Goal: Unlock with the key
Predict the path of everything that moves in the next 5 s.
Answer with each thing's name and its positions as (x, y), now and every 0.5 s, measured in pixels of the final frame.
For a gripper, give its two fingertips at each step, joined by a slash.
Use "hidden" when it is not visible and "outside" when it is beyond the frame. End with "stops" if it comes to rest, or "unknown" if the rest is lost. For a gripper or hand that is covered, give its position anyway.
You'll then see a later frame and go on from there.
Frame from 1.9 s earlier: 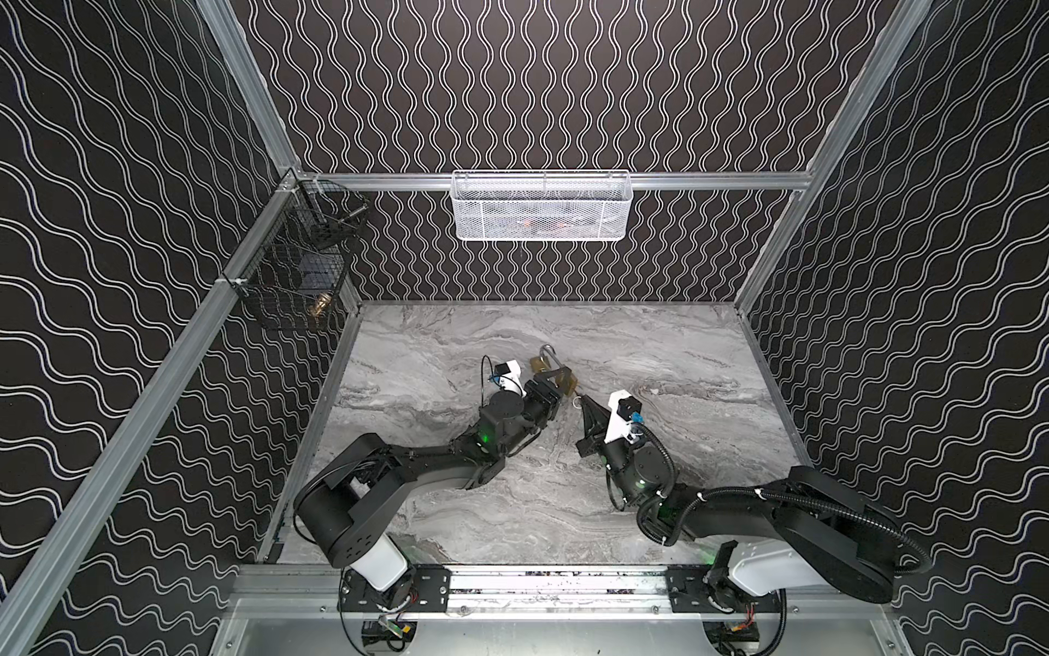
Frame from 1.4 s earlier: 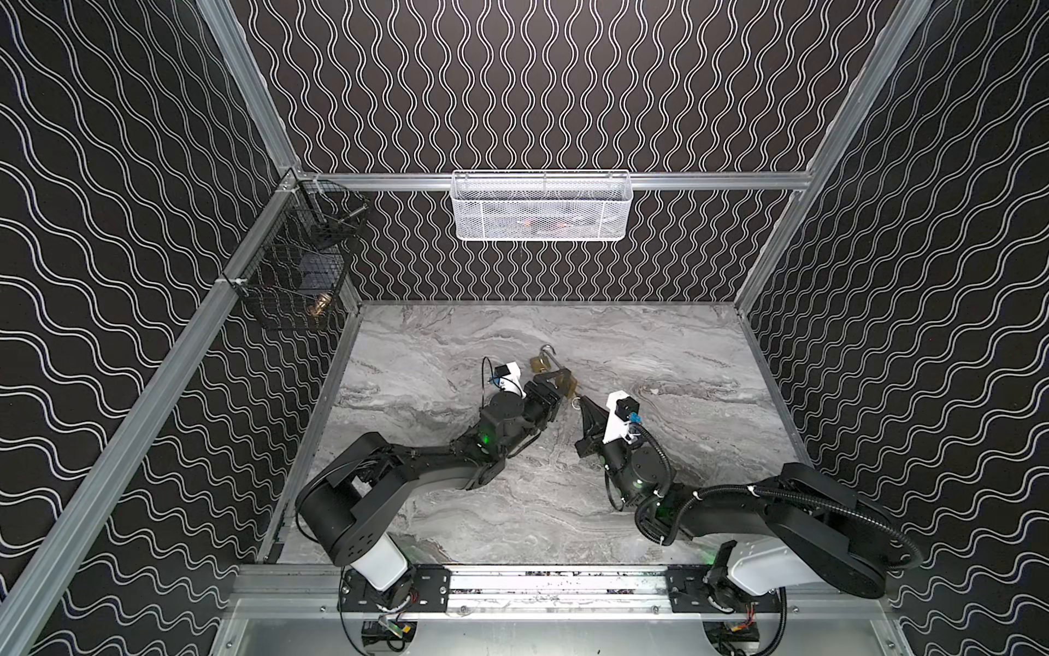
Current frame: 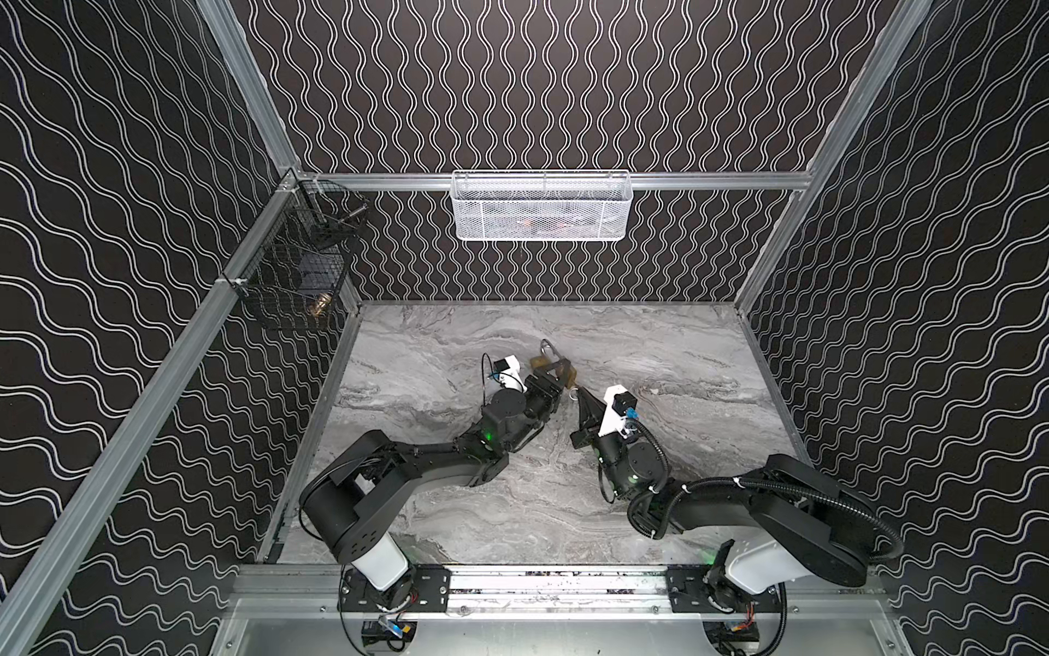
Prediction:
large brass padlock: (561, 366) (561, 365) (563, 363) (562, 364) (563, 376) (581, 409) (592, 418) hidden hidden hidden hidden
small silver key: (575, 387) (574, 387) (573, 387) (570, 388) (570, 389) (599, 390) (633, 412) (644, 439) stops
left gripper: (559, 371)/(567, 380) (559, 369)/(567, 379) (559, 369)/(568, 379) (558, 371)/(567, 380) (561, 376)/(568, 386) (579, 375)/(577, 394) (591, 392)/(592, 408) (597, 433)/(608, 441) (581, 431)/(593, 439) (564, 424)/(579, 430) (566, 425)/(579, 431)
right gripper: (577, 390)/(580, 387) (576, 391)/(579, 388) (573, 392)/(577, 389) (570, 393)/(574, 390) (570, 394)/(575, 391) (598, 394)/(602, 391) (634, 418)/(637, 414) (646, 446)/(650, 441) stops

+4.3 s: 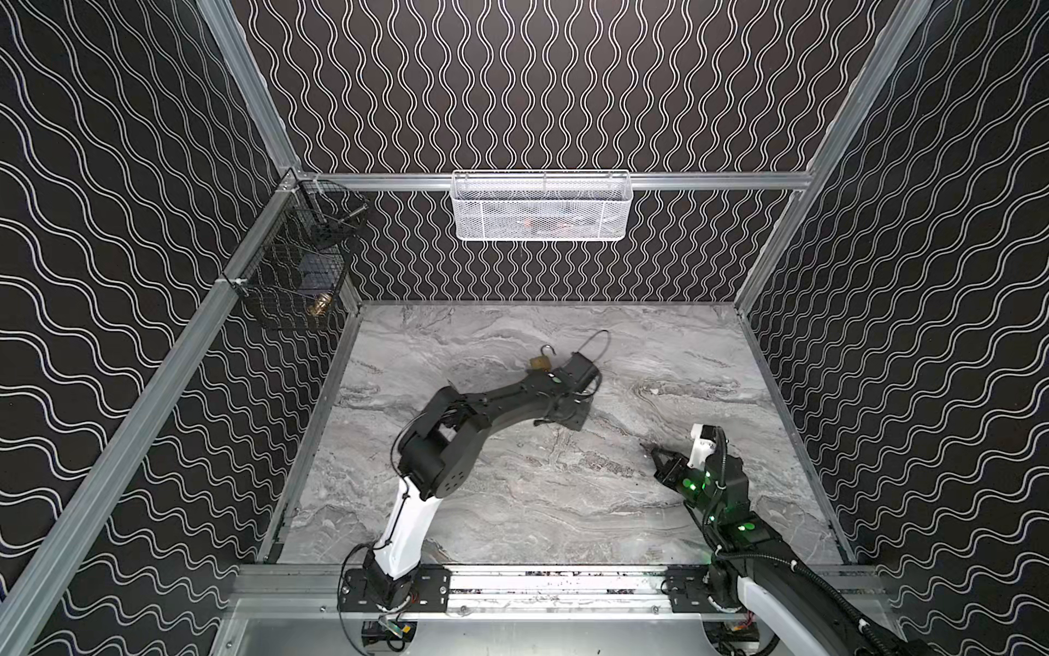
small silver key: (643, 444) (641, 443) (640, 441) (633, 436) (618, 428) (592, 414) (580, 409) (585, 407) (589, 401) stops
left gripper: (564, 423)/(579, 430) (565, 424)/(579, 431) (566, 426)/(579, 432) (569, 426)/(578, 433) (573, 424)/(575, 432) (574, 424)/(573, 432) (560, 424)/(561, 433) (555, 410)/(552, 419) (565, 390)/(562, 400) (573, 380)/(574, 392) (580, 380)/(582, 390)
right gripper: (647, 451)/(651, 446) (646, 448)/(649, 444) (645, 446)/(648, 442) (638, 441)/(641, 438) (622, 432)/(625, 428) (596, 416)/(598, 412) (583, 412)/(585, 407) (590, 410)/(591, 405) (595, 405)/(597, 400) stops

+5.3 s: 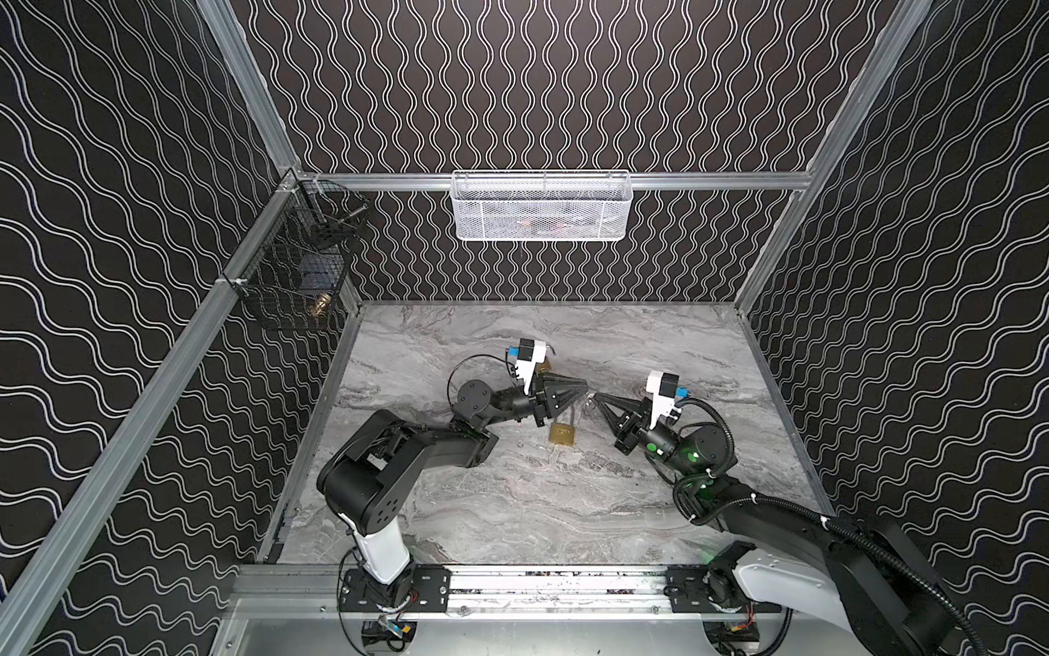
small silver key: (588, 395) (590, 393) (587, 397) (584, 403) (583, 404) (582, 405) (582, 407) (603, 414) (637, 431) (640, 447) (636, 450)
left gripper: (587, 384)/(587, 389) (589, 383)/(589, 387) (586, 387)/(585, 392) (584, 395)/(582, 400) (584, 395)/(582, 400) (584, 396)/(583, 400) (580, 388)/(584, 402) (578, 383)/(580, 403) (571, 407)/(578, 416) (554, 435)/(585, 439) (547, 437)/(583, 441)
right gripper: (593, 399)/(595, 394) (594, 396)/(598, 389) (588, 405)/(598, 389) (577, 412)/(585, 397) (575, 414)/(579, 404) (576, 412)/(578, 407) (579, 414)/(581, 409) (602, 421)/(604, 417) (635, 439)/(639, 435) (637, 457)/(641, 452) (634, 460)/(637, 456)

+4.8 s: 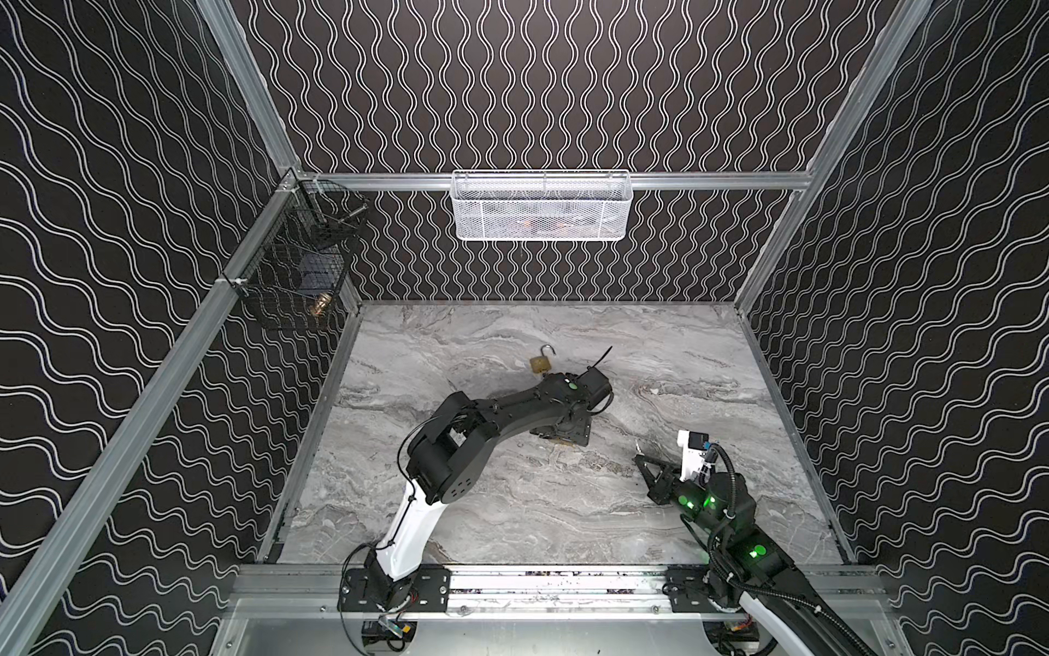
small silver key: (638, 448) (635, 452) (623, 454) (607, 455) (594, 454) (586, 446) (585, 439) stops
left gripper: (547, 438)/(585, 443) (546, 435)/(581, 438) (548, 438)/(577, 437) (559, 430)/(577, 426) (566, 421)/(580, 417) (570, 422)/(581, 418) stops
right gripper: (634, 459)/(638, 454) (633, 462)/(636, 457) (622, 464)/(626, 459) (606, 465)/(609, 460) (592, 463)/(596, 459) (585, 454)/(588, 451) (584, 447)/(587, 443) stops

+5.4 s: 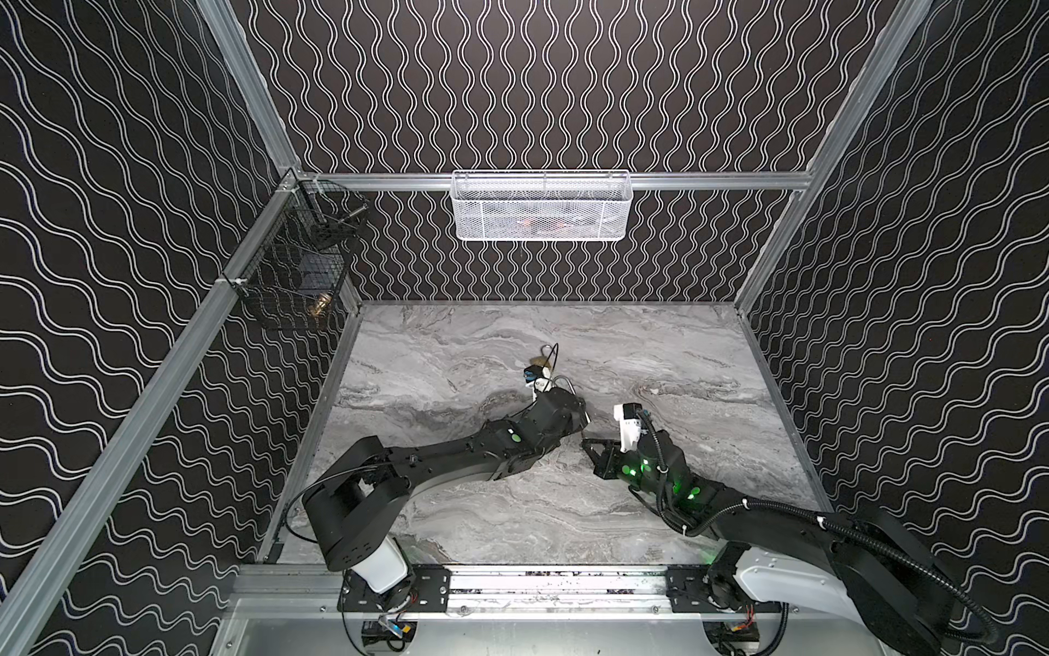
large brass padlock: (579, 417) (580, 418) (576, 416) (574, 414) (574, 410) (575, 410) (578, 414) (580, 418) (597, 418) (616, 416) hidden
small silver key: (582, 435) (587, 433) (584, 430) (582, 428) (581, 427) (580, 426) hidden hidden hidden (637, 426) (656, 440)
left gripper: (575, 426)/(587, 420) (577, 428)/(588, 423) (574, 425)/(586, 421) (572, 422)/(584, 419) (572, 420)/(584, 416) (573, 419)/(584, 418) (574, 422)/(586, 425) (576, 425)/(588, 432) (580, 426)/(586, 441) (603, 410)/(604, 427) (617, 423)/(628, 431)
right gripper: (580, 444)/(584, 440) (587, 441)/(588, 436) (585, 437)/(587, 433) (583, 434)/(586, 431) (581, 433)/(585, 430) (581, 435)/(585, 431) (583, 439)/(587, 435) (586, 442)/(589, 439) (595, 439)/(599, 436) (634, 432)/(638, 429) (654, 448)/(659, 444)

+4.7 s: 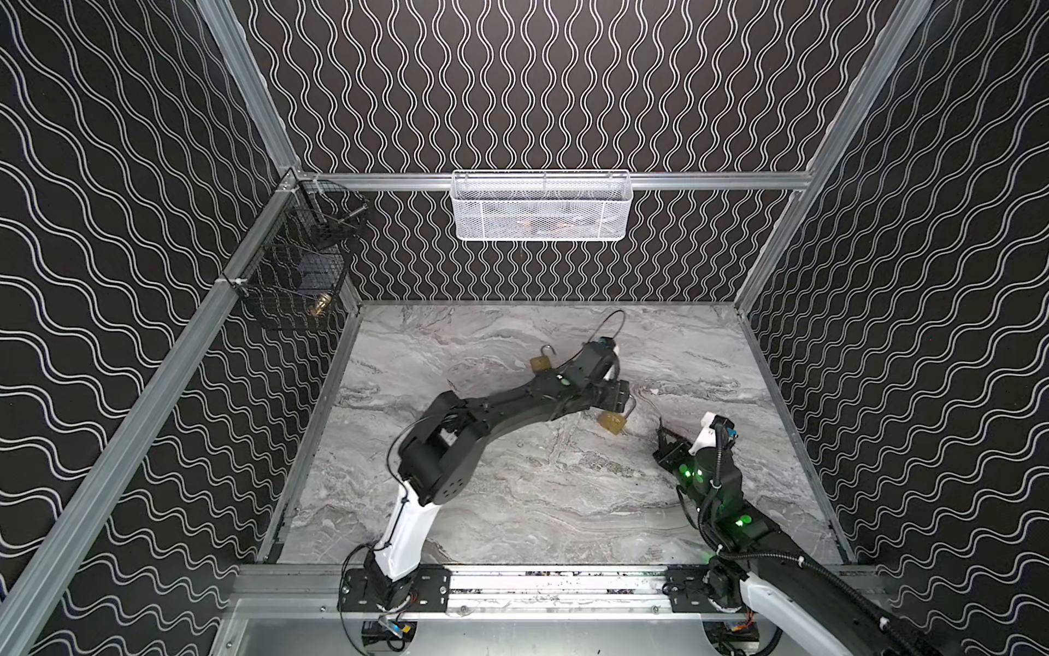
large brass padlock: (616, 417) hidden hidden (606, 441) (603, 443) (615, 451) (606, 443) (603, 443) stops
small silver key: (661, 423) (654, 448) (652, 446) (628, 453) (633, 448) (624, 461) (615, 439) (621, 443) (631, 453) (641, 462) (639, 461)
left gripper: (620, 399)/(621, 412) (616, 435)/(631, 441) (615, 431)/(628, 436) (587, 426)/(600, 430) (610, 408)/(605, 430) (615, 436)/(606, 453) (606, 431)/(600, 453) (597, 435)/(603, 450) (587, 441)/(609, 447) (577, 448)/(615, 444) (576, 454)/(617, 453)
right gripper: (657, 431)/(662, 428) (652, 456)/(657, 453) (651, 454)/(656, 451) (628, 461)/(631, 456) (633, 458)/(636, 453) (624, 469)/(628, 464) (615, 446)/(618, 441) (621, 450)/(624, 445) (631, 461)/(634, 456) (641, 472)/(644, 467) (639, 471)/(642, 466)

